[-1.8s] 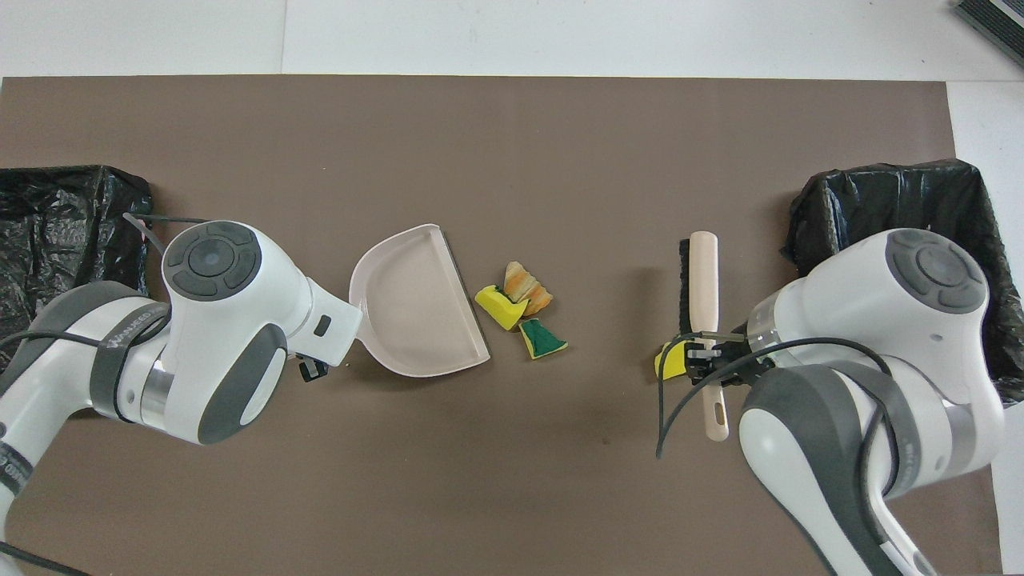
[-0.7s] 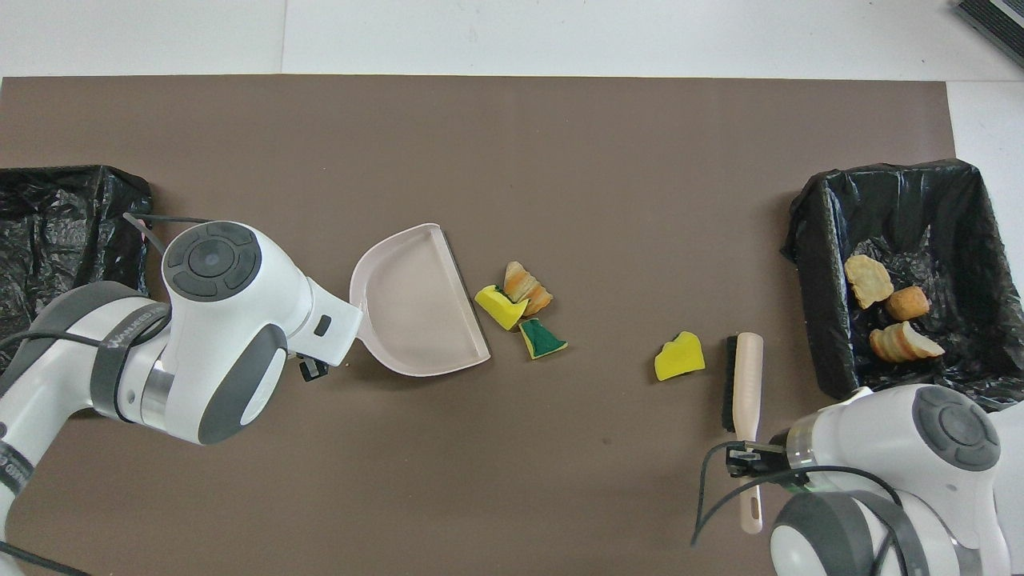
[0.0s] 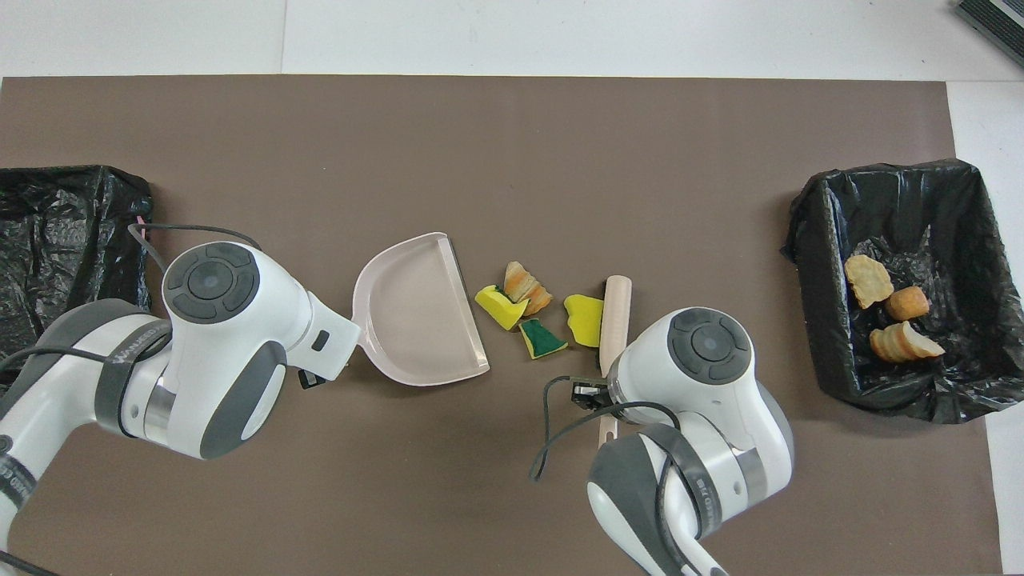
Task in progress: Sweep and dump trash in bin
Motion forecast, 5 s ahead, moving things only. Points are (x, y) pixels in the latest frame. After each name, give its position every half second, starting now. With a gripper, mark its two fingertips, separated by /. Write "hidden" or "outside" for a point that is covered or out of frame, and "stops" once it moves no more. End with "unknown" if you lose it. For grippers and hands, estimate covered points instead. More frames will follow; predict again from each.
beige dustpan: (408, 312) (408, 312) (403, 307) (395, 291) (375, 257) (297, 205) (161, 192) (6, 200) (2, 262) (0, 297) (0, 306)
beige hand brush: (613, 368) (516, 365) (456, 363) (510, 345) (522, 362) (463, 451) (458, 473) stops
striped bread piece: (526, 288) (477, 274) (438, 256) (419, 236) (390, 198) (293, 140) (162, 118) hidden hidden hidden (32, 219)
wide yellow sponge piece: (584, 318) (491, 312) (410, 318) (401, 296) (385, 261) (308, 206) (174, 187) (0, 186) hidden hidden hidden
narrow yellow sponge piece: (499, 306) (460, 299) (397, 294) (378, 277) (355, 247) (271, 203) (149, 189) hidden hidden hidden hidden
green-topped sponge piece: (541, 339) (479, 346) (417, 352) (414, 331) (403, 295) (339, 231) (211, 197) (27, 202) hidden hidden hidden
robot's left gripper: (319, 352)/(314, 332) (319, 352)/(314, 332) (318, 350)/(312, 330) (313, 339)/(305, 320) (289, 313)/(276, 296) (230, 290)/(209, 278) (96, 286)/(71, 281) outside outside outside outside
robot's right gripper: (613, 407)/(597, 404) (528, 405)/(512, 406) (454, 408)/(437, 409) (520, 396)/(502, 396) (536, 419)/(517, 421) (463, 512)/(445, 513) (475, 512)/(443, 515) (523, 456)/(453, 462) (640, 377)/(564, 393) (794, 299)/(723, 325) (912, 269)/(833, 286)

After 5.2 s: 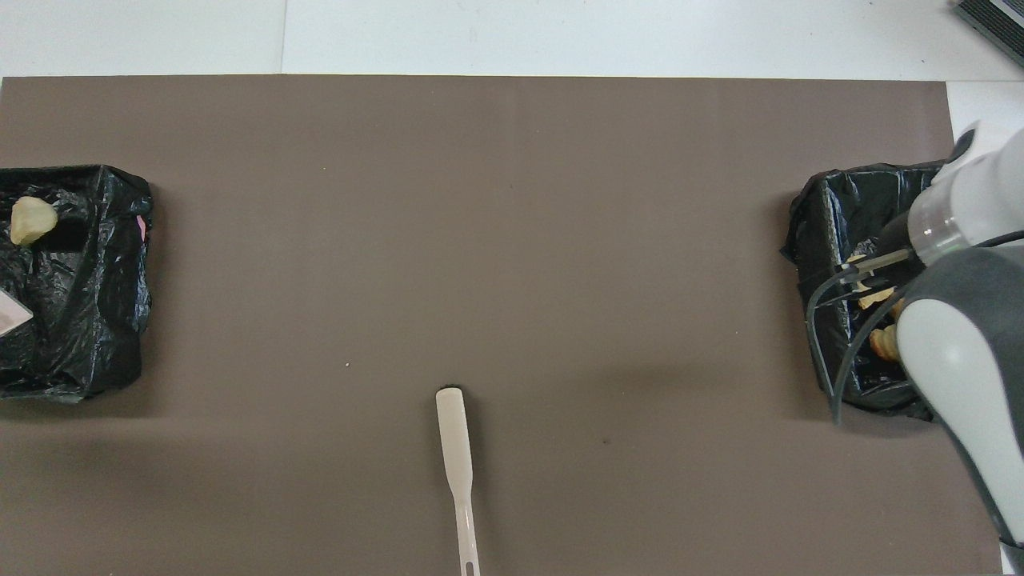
beige dustpan: (0, 307) hidden hidden hidden hidden hidden (0, 229) (21, 197) (152, 183) (365, 200) (451, 226)
striped bread piece: (32, 219) (57, 208) (58, 208) (58, 208) (58, 208) (58, 208) (58, 208) (58, 208) hidden (58, 208) (58, 208)
wide yellow sponge piece: hidden hidden hidden (11, 258) (34, 259) stops
robot's left gripper: outside outside outside outside outside outside outside outside (194, 290)/(166, 283) (379, 282)/(356, 280) (458, 302)/(437, 300)
robot's right gripper: (944, 265)/(860, 272) (988, 276)/(898, 279) (980, 279)/(891, 284) (972, 291)/(884, 295) (968, 294)/(880, 299) (959, 290)/(871, 297) (946, 286)/(859, 294) stops

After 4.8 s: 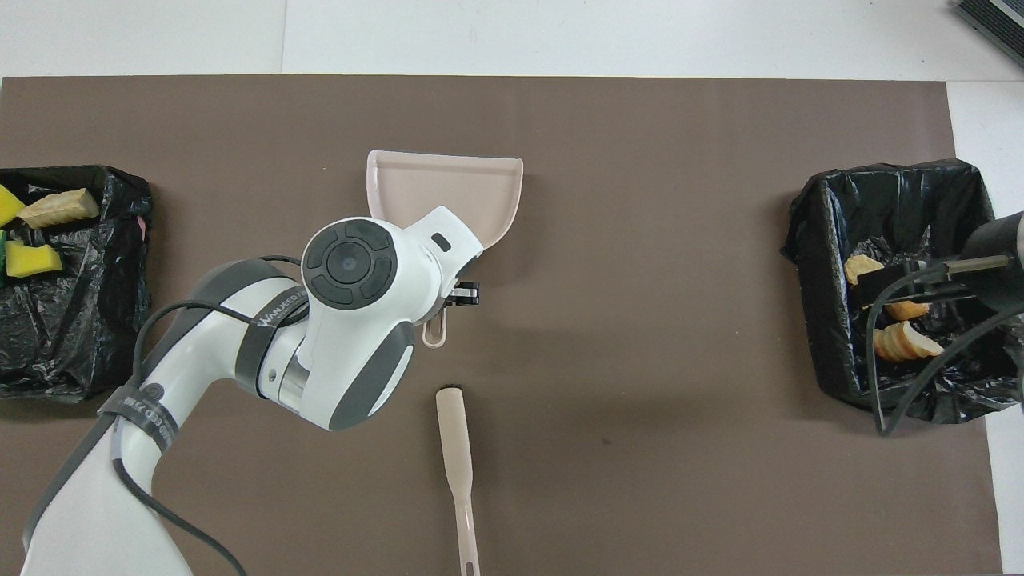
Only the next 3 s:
beige dustpan: (443, 222) (465, 232) (468, 243) (469, 252) stops
robot's left gripper: (446, 294)/(425, 294) (464, 308)/(443, 306) (466, 316)/(446, 315) (480, 319)/(444, 320) (429, 276)/(367, 286) (287, 275)/(219, 280) (190, 290)/(121, 287)

